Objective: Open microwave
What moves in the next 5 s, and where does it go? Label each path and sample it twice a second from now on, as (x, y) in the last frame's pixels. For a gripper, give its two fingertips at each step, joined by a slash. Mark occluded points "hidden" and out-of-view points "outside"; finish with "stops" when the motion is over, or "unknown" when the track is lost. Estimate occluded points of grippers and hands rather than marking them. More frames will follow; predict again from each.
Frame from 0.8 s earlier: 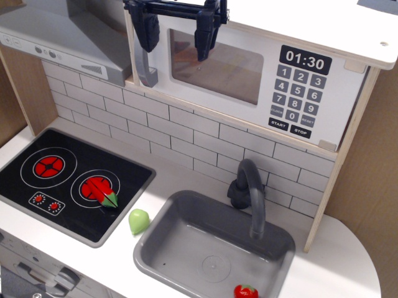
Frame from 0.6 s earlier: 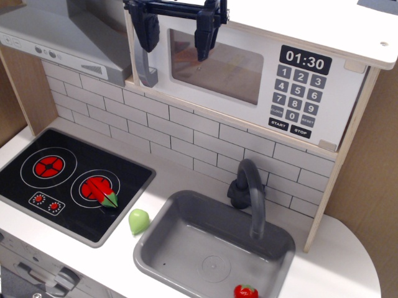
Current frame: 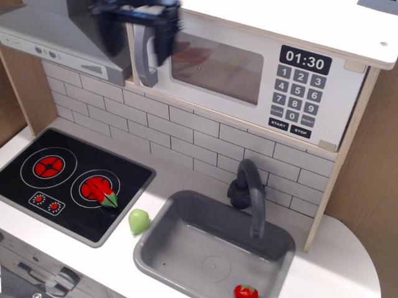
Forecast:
white microwave door: (241, 74) (241, 74) (241, 74) (241, 74) (238, 79) (229, 89) (229, 89) (229, 89) (229, 89) (224, 100) (219, 131)
black robot gripper: (113, 55)/(160, 65) (109, 55)/(151, 65) (120, 55)/(152, 63) (130, 56)/(150, 61) (121, 67)/(139, 71) (92, 83)/(116, 89) (46, 76)/(82, 80) (10, 65)/(57, 68) (41, 57)/(89, 58) (74, 82)/(121, 86) (74, 127)/(122, 135)

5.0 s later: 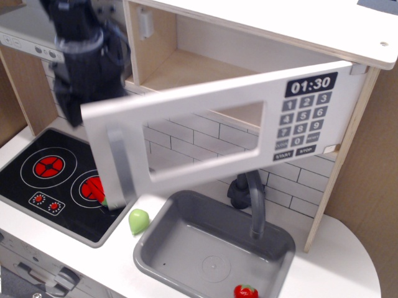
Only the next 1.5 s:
white microwave door: (219, 131) (230, 158) (237, 174) (237, 175)
black robot gripper: (74, 127)/(122, 135) (107, 158)/(156, 170) (136, 156)/(187, 171) (159, 104)/(211, 120)

